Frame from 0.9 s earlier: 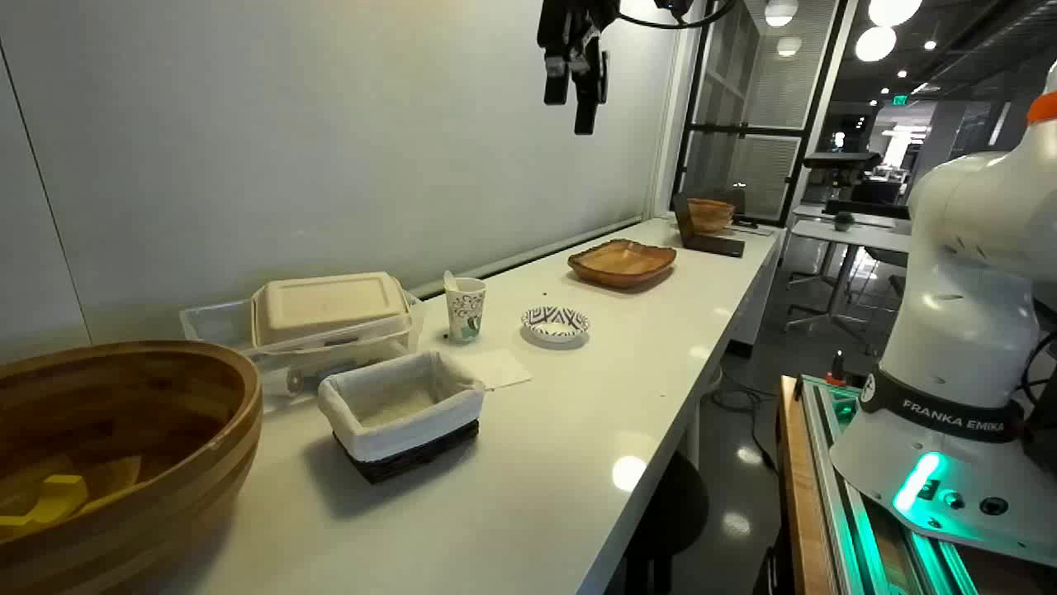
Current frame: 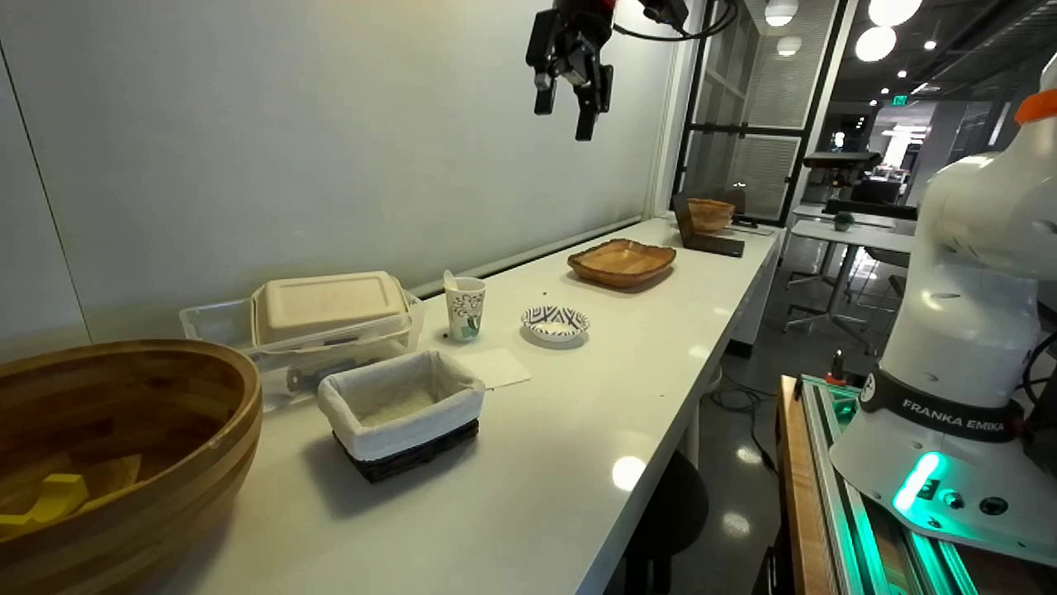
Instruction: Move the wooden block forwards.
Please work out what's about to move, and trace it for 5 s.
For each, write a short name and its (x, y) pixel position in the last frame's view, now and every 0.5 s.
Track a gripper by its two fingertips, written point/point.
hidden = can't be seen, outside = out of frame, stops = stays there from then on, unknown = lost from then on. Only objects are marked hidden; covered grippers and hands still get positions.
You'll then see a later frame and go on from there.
gripper: (582, 141)/(546, 118) (564, 170)/(523, 154) (542, 193)/(502, 182) (531, 202)/(493, 192) (515, 220)/(479, 209) (503, 257)/(471, 247) (497, 270)/(466, 258) (491, 282)/(462, 268) (491, 282)/(462, 268) (488, 288)/(460, 272) (492, 293)/(467, 274)

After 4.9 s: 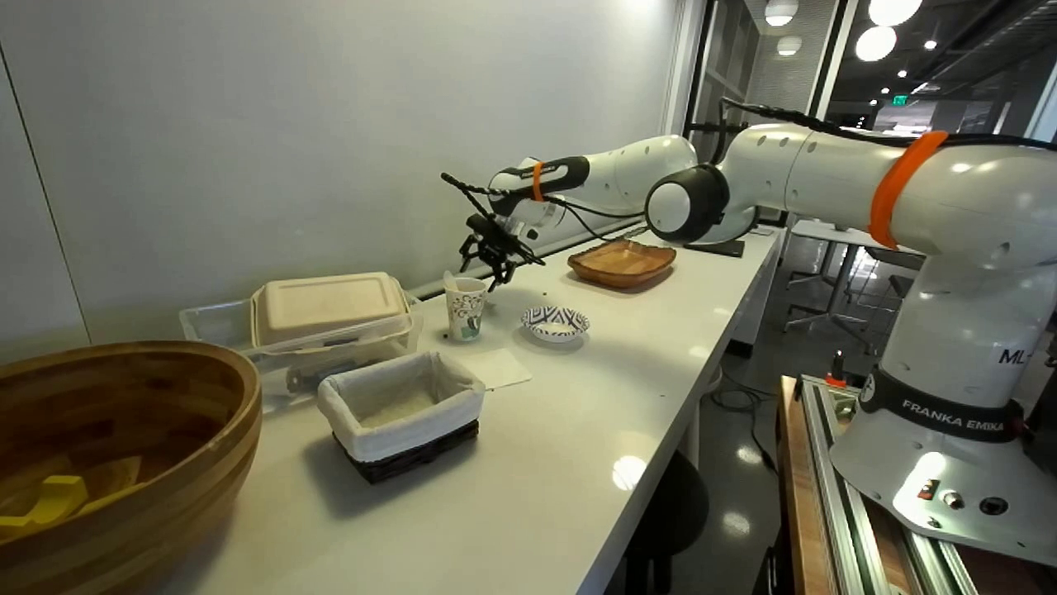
gripper: (490, 291)/(464, 274) (488, 287)/(465, 266) (476, 281)/(456, 257) (465, 278)/(456, 267) (461, 279)/(461, 278) (464, 286)/(464, 286) (469, 291)/(469, 290) (481, 295)/(481, 295) (503, 298)/(503, 298) (529, 303)/(528, 303) (548, 302)/(548, 302)

